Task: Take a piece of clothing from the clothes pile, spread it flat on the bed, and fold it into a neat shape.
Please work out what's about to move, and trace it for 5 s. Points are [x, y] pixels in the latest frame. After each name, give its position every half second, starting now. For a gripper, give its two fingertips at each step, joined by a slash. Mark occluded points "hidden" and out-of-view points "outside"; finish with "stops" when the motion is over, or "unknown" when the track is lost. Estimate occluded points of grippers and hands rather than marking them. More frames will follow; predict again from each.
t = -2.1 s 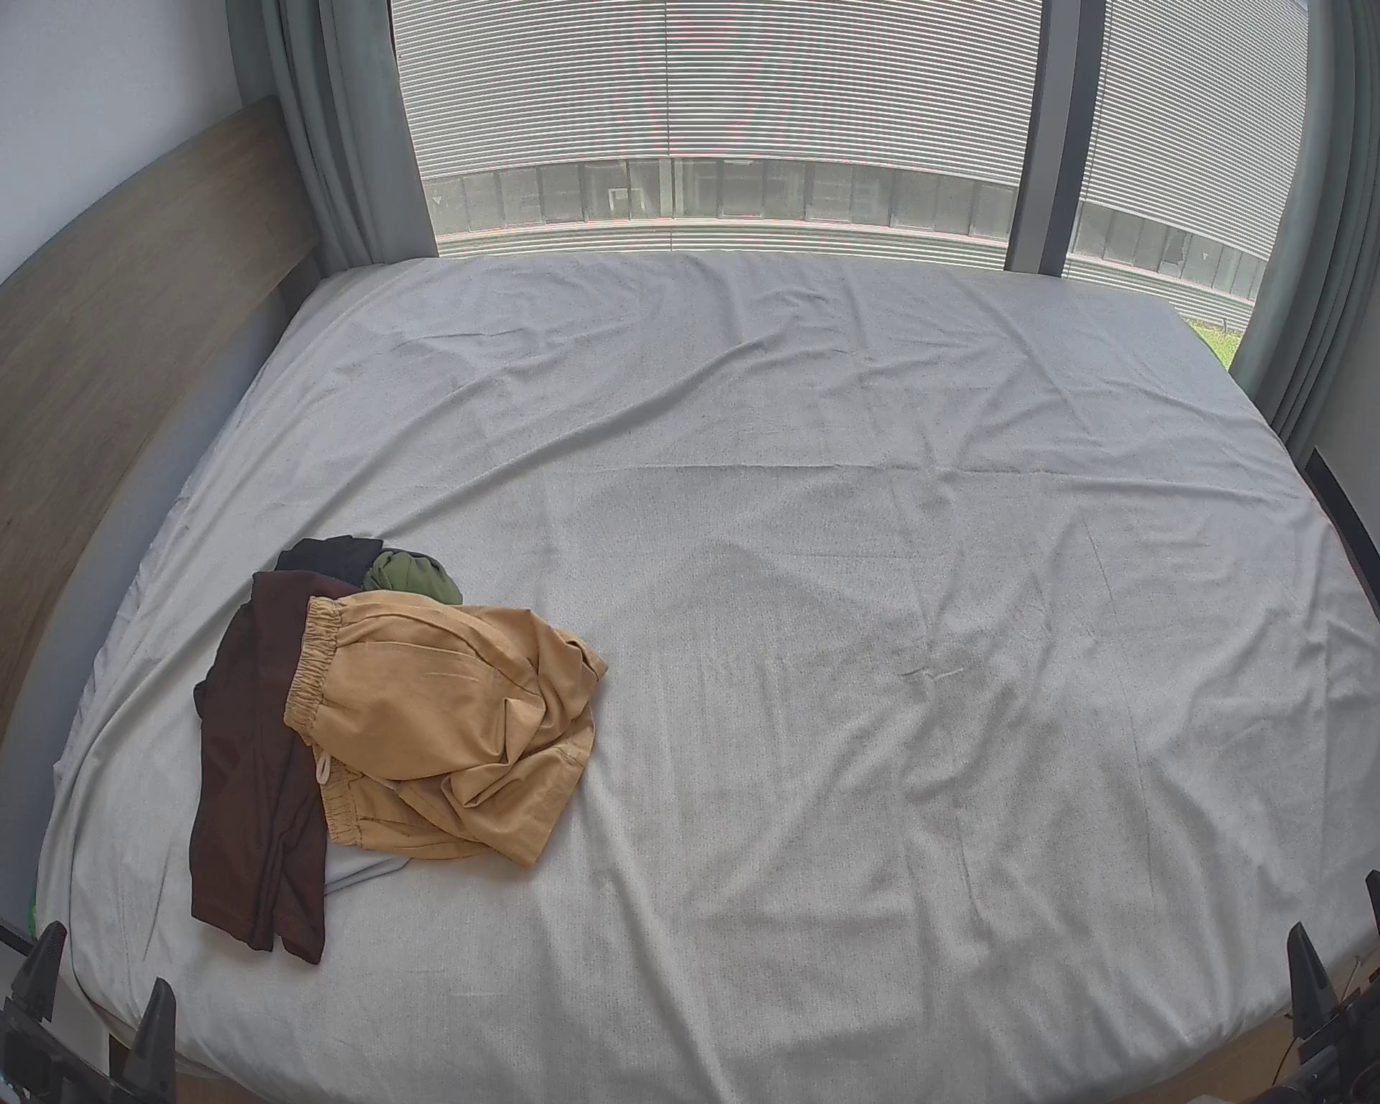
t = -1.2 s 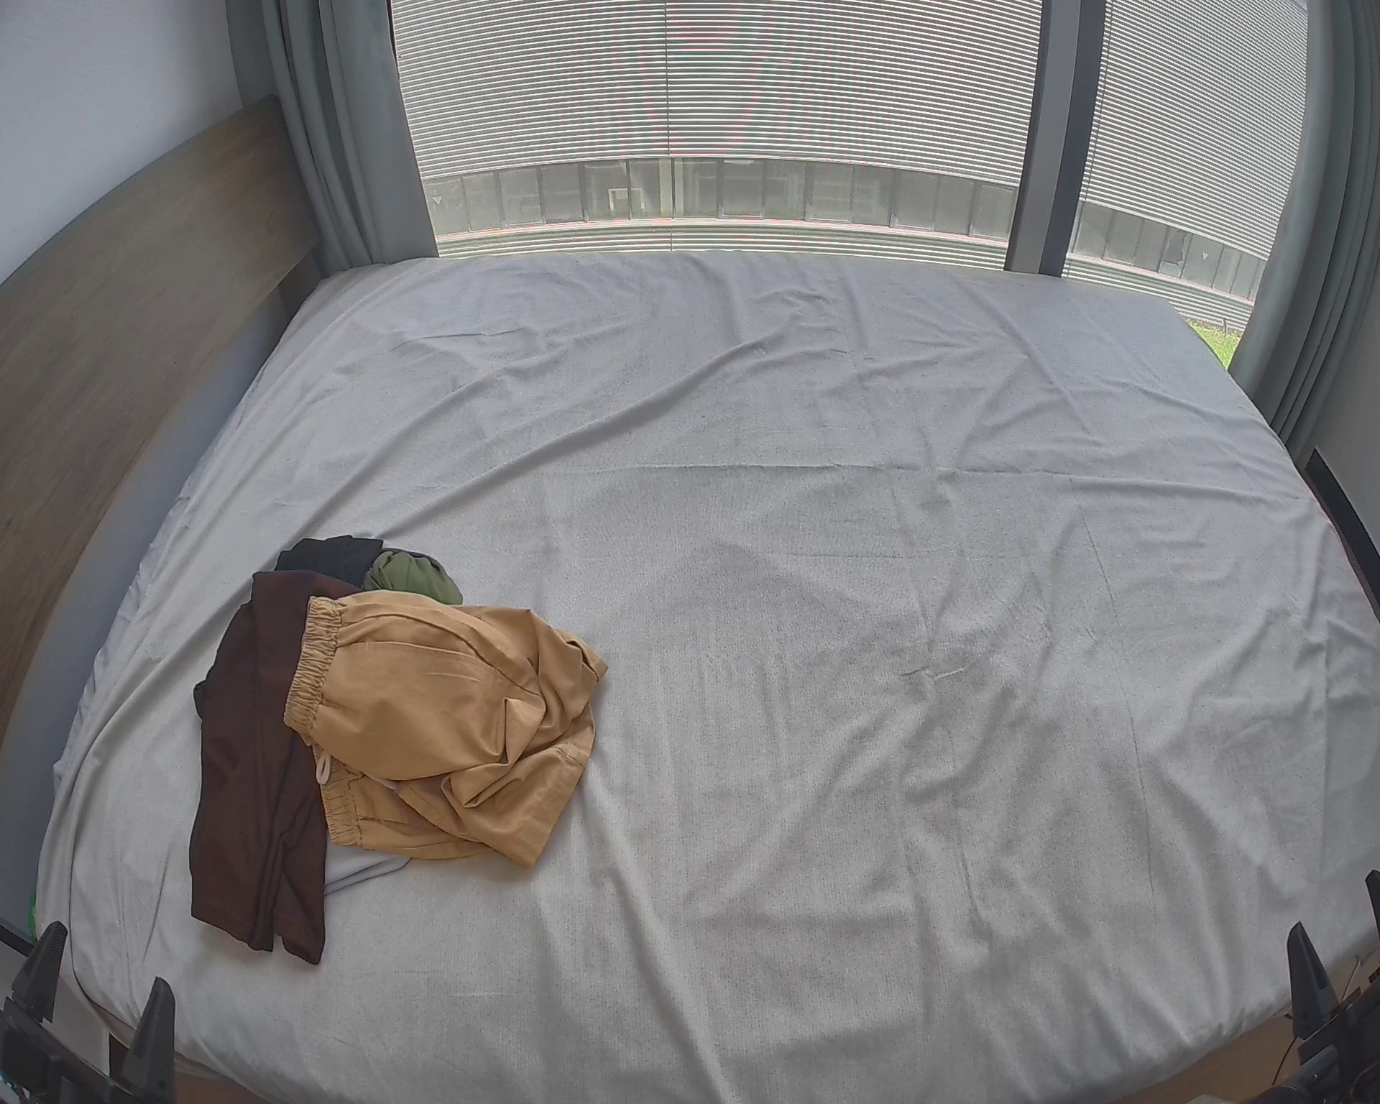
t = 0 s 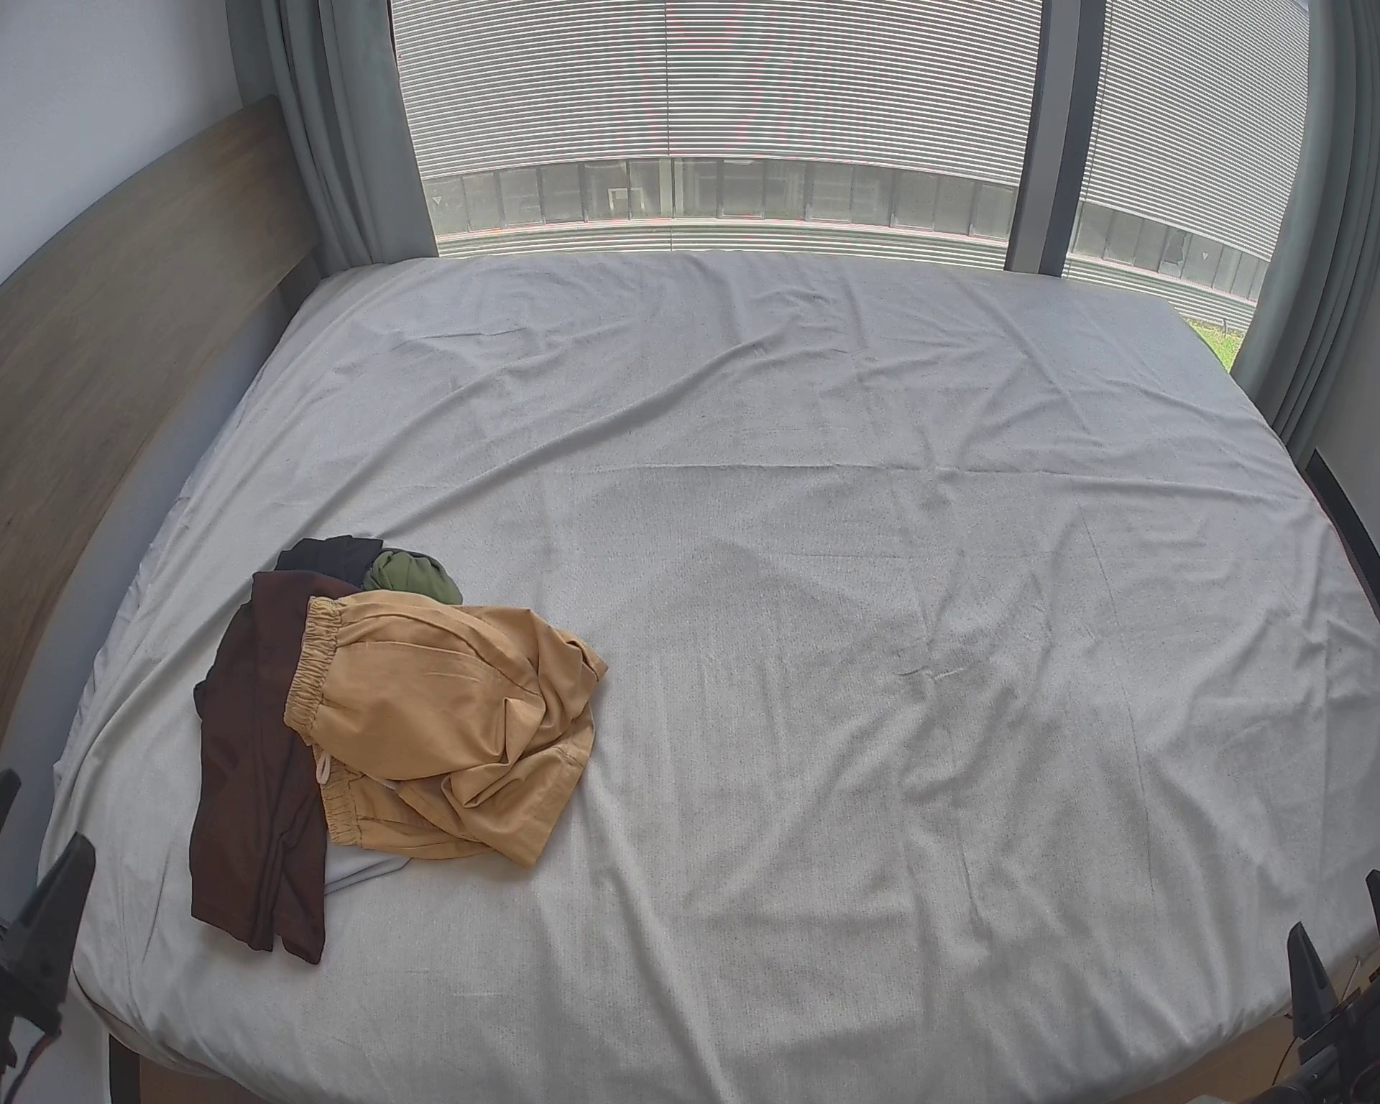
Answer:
robot's left gripper: [13, 776]/[81, 842] [123, 620]/[200, 648] [219, 621]/[311, 631] [228, 632]/[312, 628] [260, 642]/[337, 627] [279, 644]/[352, 626] [300, 639]/[371, 614] [334, 646]/[404, 623] [344, 644]/[413, 620] [377, 633]/[381, 631] [410, 583]/[415, 581]

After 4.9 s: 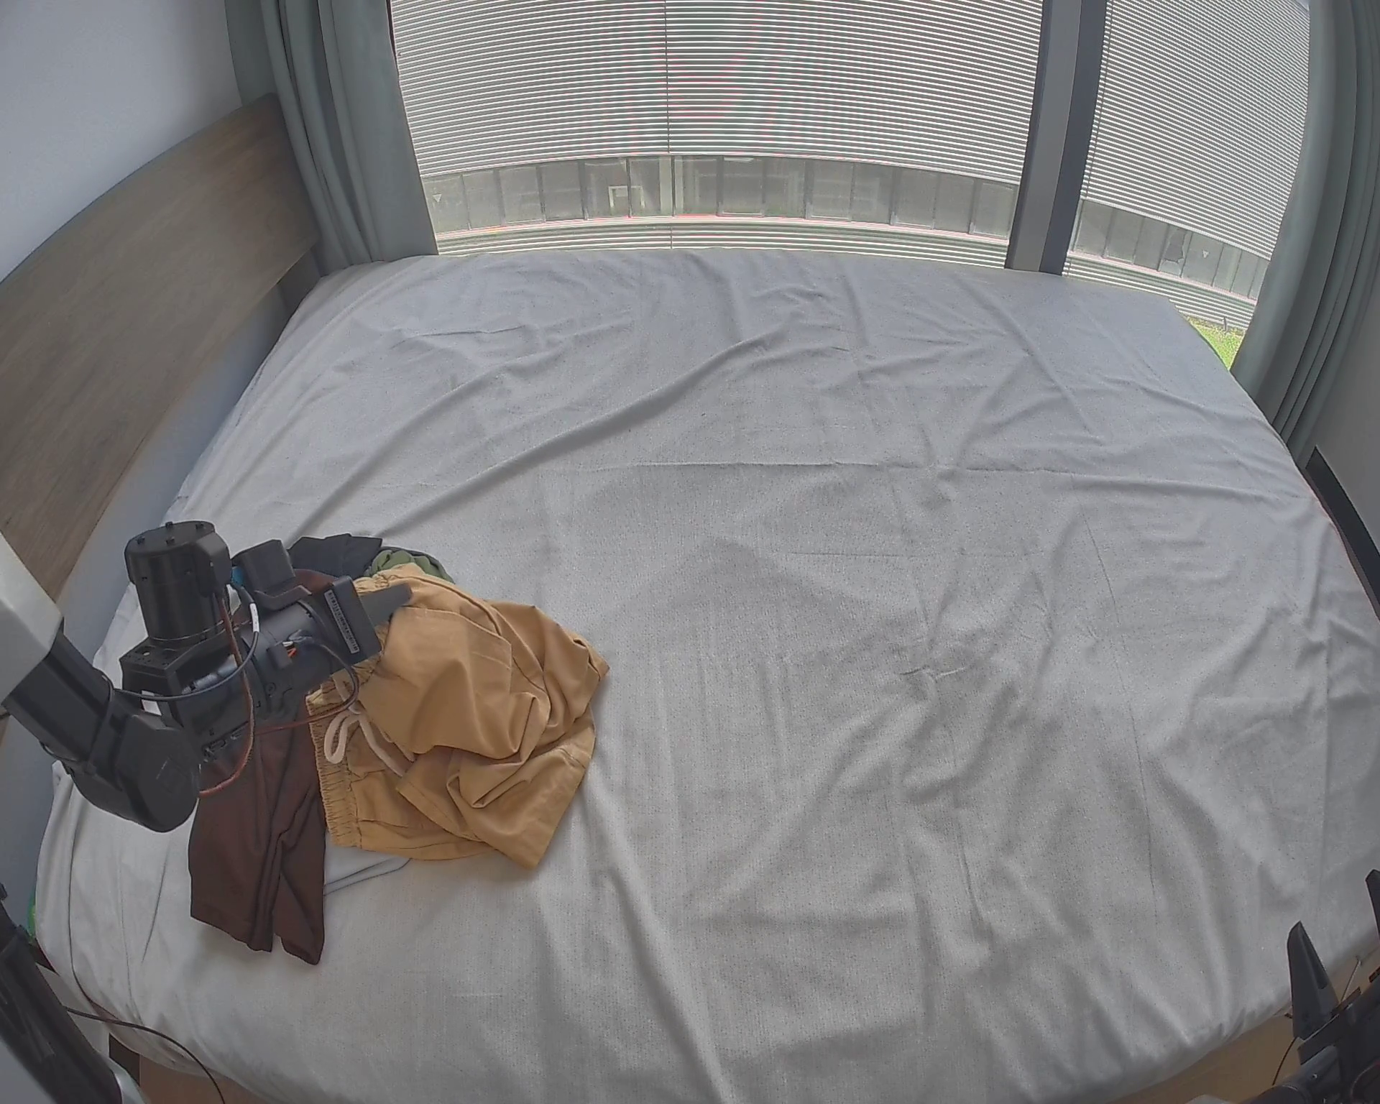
tan drawstring shorts: [455, 718] [461, 712] [481, 694] [504, 685] [535, 677] [580, 649] [688, 638] [737, 658] [696, 675] [674, 667] [664, 643]
robot's left gripper: [402, 592]/[406, 590] [431, 565]/[436, 563] [474, 532]/[478, 531] [512, 510]/[515, 507] [543, 492]/[546, 489] [589, 388]/[591, 383] [677, 273]/[677, 265] [711, 307]/[711, 298] [642, 373]/[643, 367] [629, 346]/[630, 341] [607, 301]/[608, 295]

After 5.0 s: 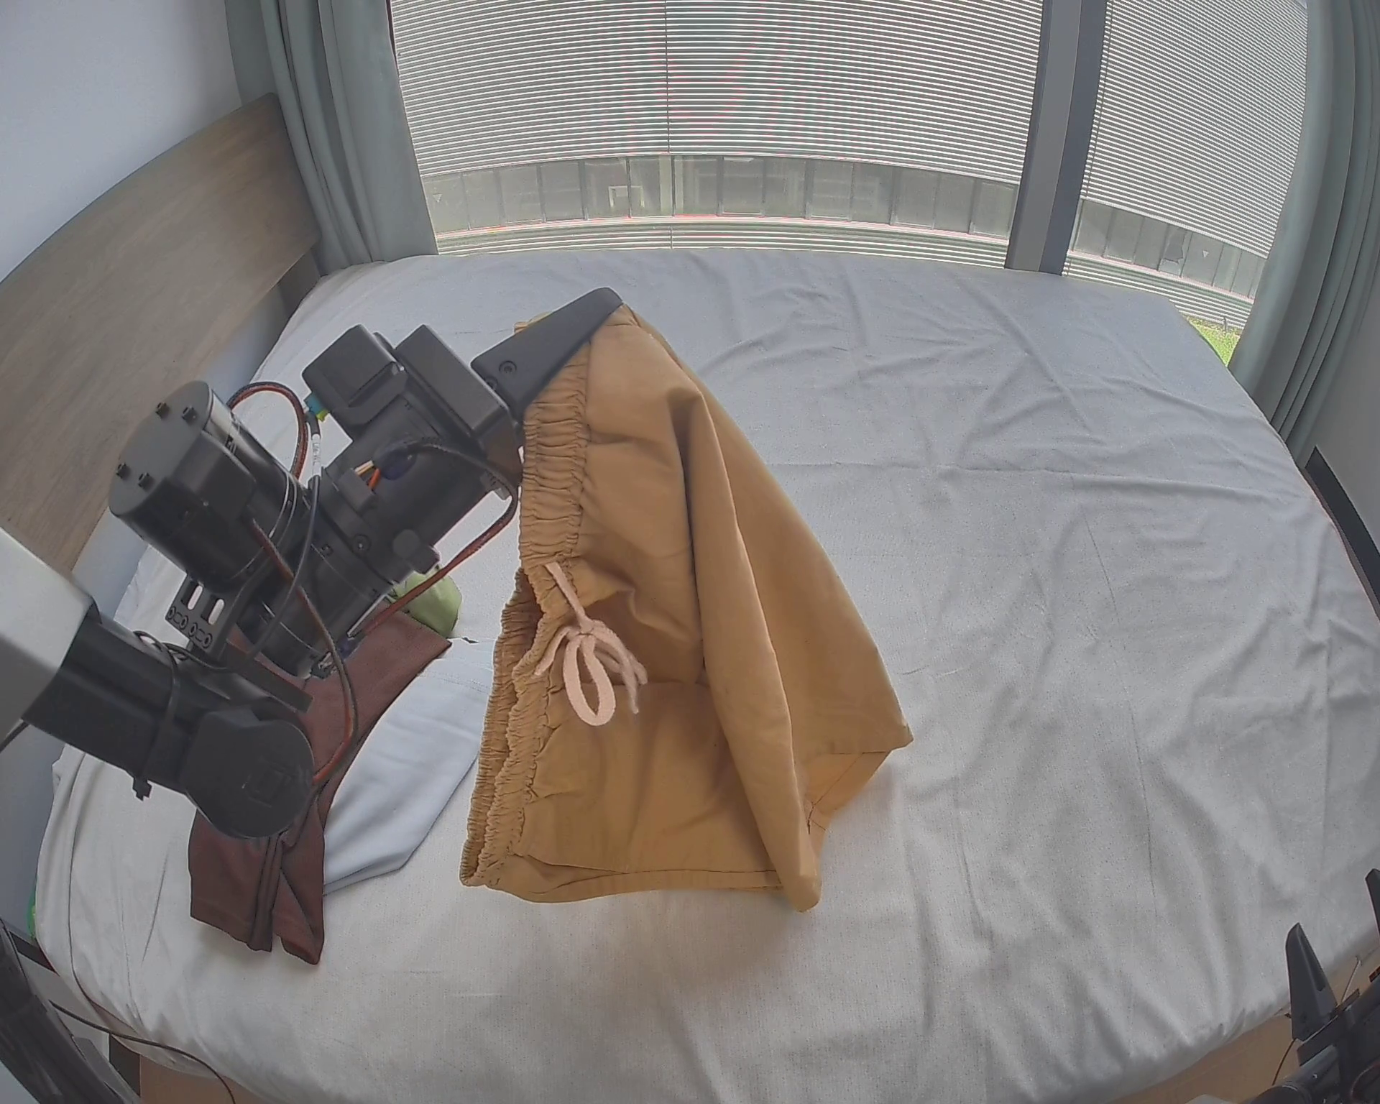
tan drawstring shorts: [664, 643] [660, 643] [662, 644] [660, 630] [661, 622] [662, 614] [654, 609] [648, 601] [641, 594] [642, 595] [644, 605]
robot's left gripper: [607, 301]/[608, 295] [599, 311]/[600, 305] [605, 317]/[607, 312] [609, 284]/[611, 278] [612, 273]/[613, 268] [608, 287]/[609, 283] [593, 283]/[595, 278] [569, 269]/[571, 265] [584, 269]/[586, 265] [596, 276]/[598, 272] [597, 281]/[599, 276]
robot's right gripper: [1302, 920]/[1374, 869] outside [1323, 676]/[1334, 673] [1079, 636]/[1124, 664] [924, 665]/[983, 700] [849, 721]/[915, 751] [811, 749]/[878, 780] [777, 765]/[843, 800] [740, 780]/[807, 815] [726, 787]/[780, 813] [758, 800]/[762, 802]

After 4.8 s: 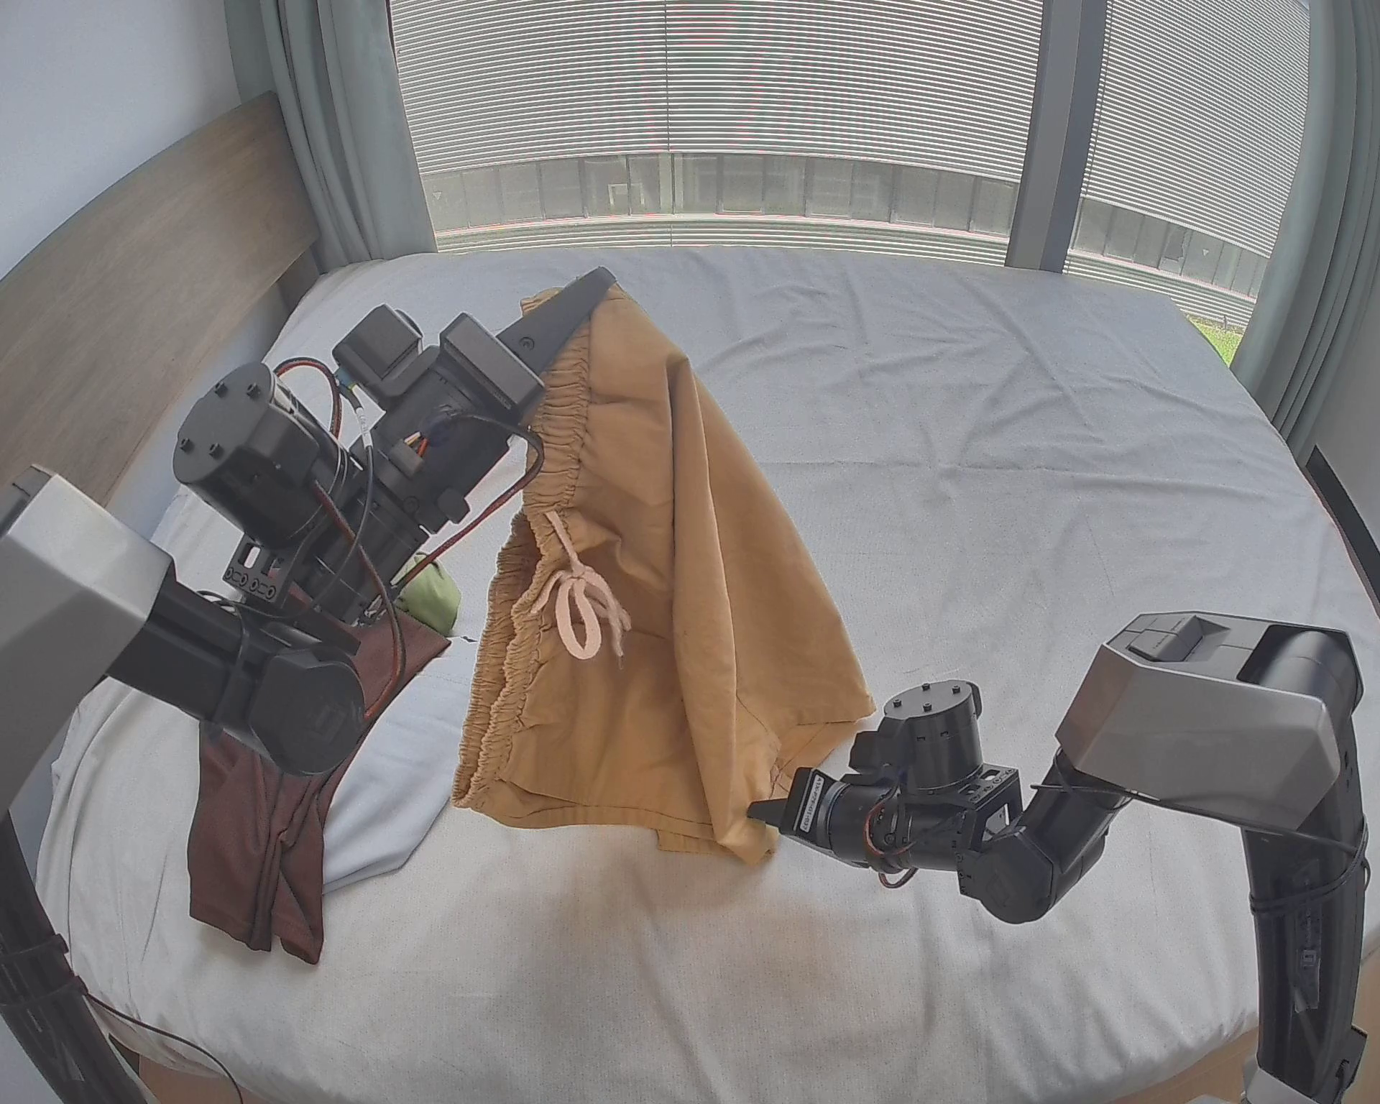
tan drawstring shorts: [647, 597] [640, 617] [639, 641] [643, 663] [642, 672] stops
robot's left gripper: [600, 279]/[602, 275] [592, 302]/[594, 297] [547, 373]/[549, 369] [546, 421]/[548, 417] [538, 440]/[541, 437] [522, 442]/[524, 438] stops
robot's right gripper: [752, 802]/[755, 804] [802, 754]/[805, 756] [911, 632]/[914, 635] [914, 676]/[917, 678] [892, 763]/[895, 765] [841, 721]/[904, 753] [818, 715]/[882, 748] [788, 698]/[850, 735] [783, 688]/[840, 728] [765, 689]/[820, 728] [797, 707]/[800, 710]

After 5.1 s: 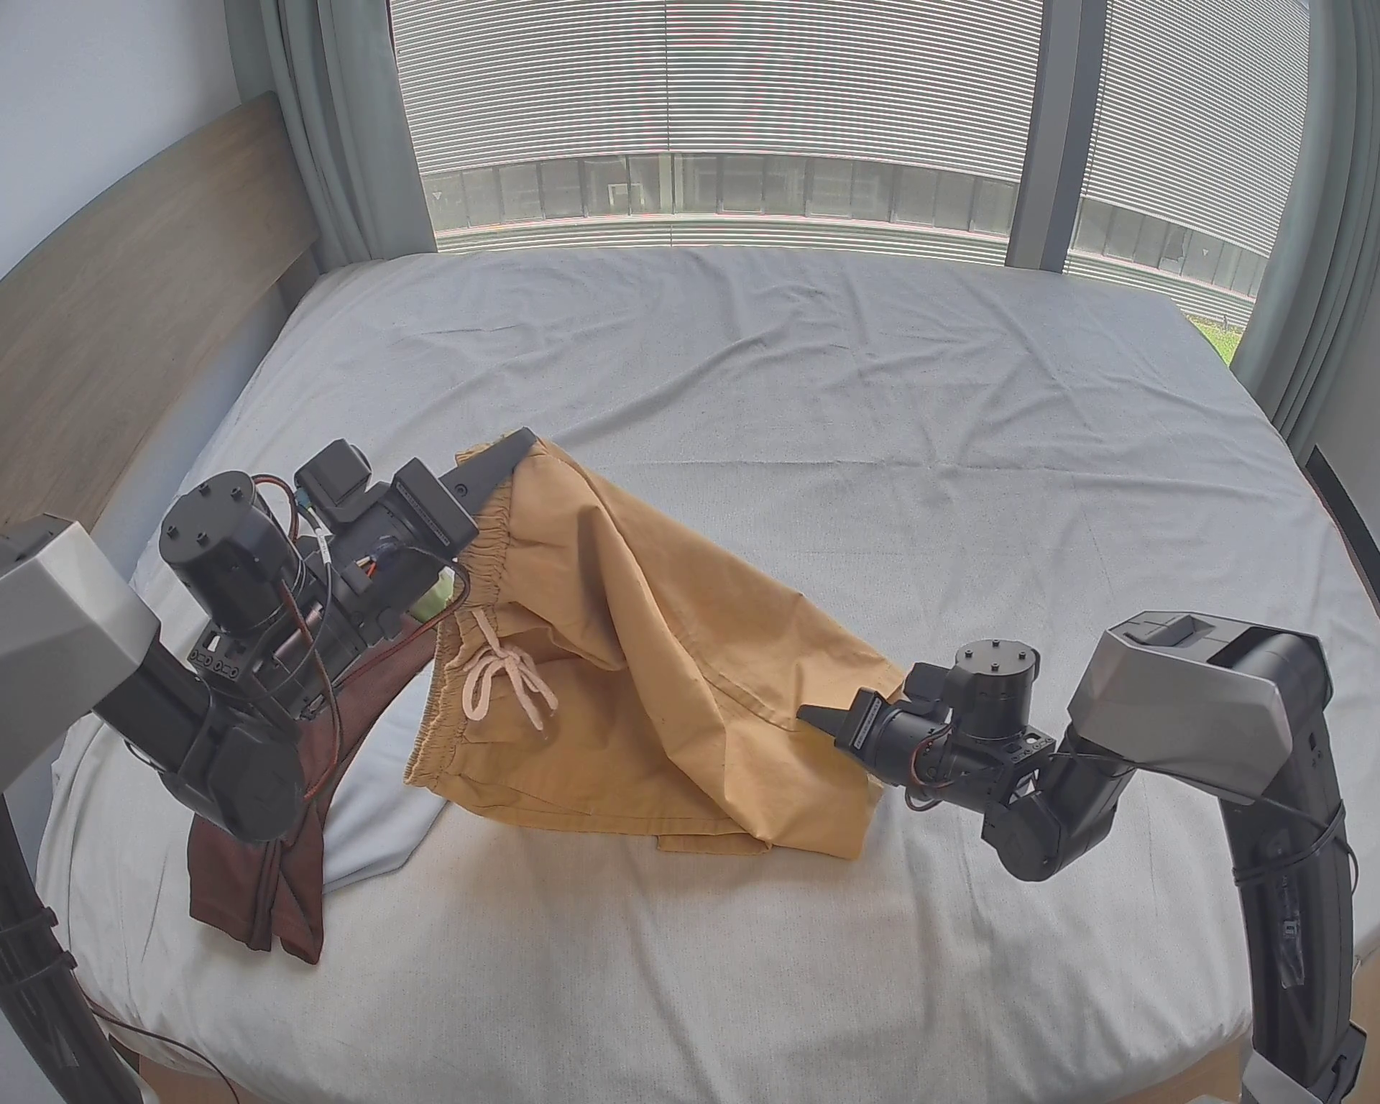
tan drawstring shorts: [638, 679] [653, 664] [667, 649] [700, 614] [747, 567] [793, 520] [813, 525] [789, 556] [723, 590] [691, 605] [685, 611]
robot's left gripper: [522, 439]/[525, 435] [516, 425]/[519, 421] [516, 417]/[519, 414] [491, 453]/[493, 452] [456, 422]/[459, 421] [457, 430]/[460, 429] [481, 477]/[484, 476] [455, 517]/[457, 515] [408, 492]/[411, 491] [396, 467]/[399, 465] [405, 451]/[408, 449]
robot's right gripper: [802, 705]/[805, 707] [866, 655]/[869, 657] [910, 596]/[912, 598] [979, 470]/[981, 473] [1067, 317]/[1069, 321] [1111, 232]/[1113, 236] [1129, 111]/[1130, 117] [1062, 223]/[1064, 228] [1010, 332]/[1013, 335] [989, 379]/[991, 382] [964, 393]/[967, 396]

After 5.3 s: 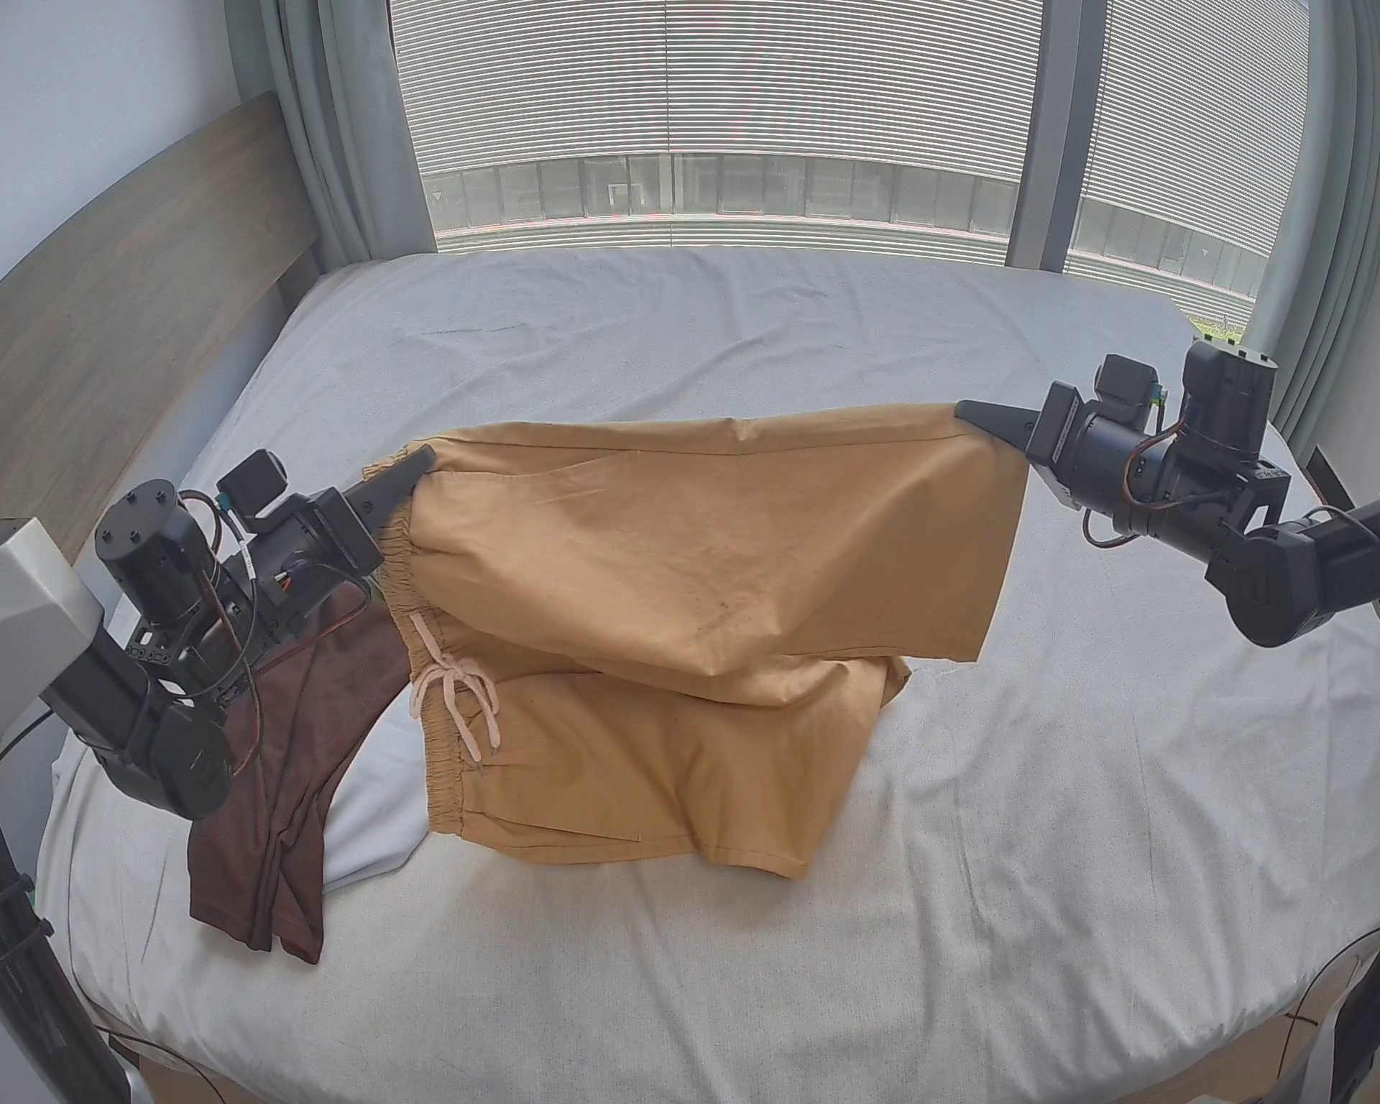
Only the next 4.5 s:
tan drawstring shorts: [681, 614] [686, 610] [689, 606] [686, 609] [680, 618] [668, 634] [655, 654] [652, 656] [656, 666] [658, 668]
robot's left gripper: [422, 454]/[425, 453] [438, 439]/[441, 438] [452, 428]/[455, 427] [468, 423]/[471, 421] [475, 432]/[478, 431] [457, 438]/[496, 414] [456, 458]/[500, 423] [425, 477]/[474, 427] [383, 494]/[437, 446] [419, 578]/[472, 543]
robot's right gripper: [962, 402]/[964, 405] [955, 398]/[957, 401] [951, 409]/[953, 411] [936, 424]/[938, 426] [922, 439]/[924, 441] [913, 405]/[944, 434] [925, 426]/[966, 466] [928, 510]/[974, 543] [929, 573]/[976, 599] [915, 640]/[968, 657]

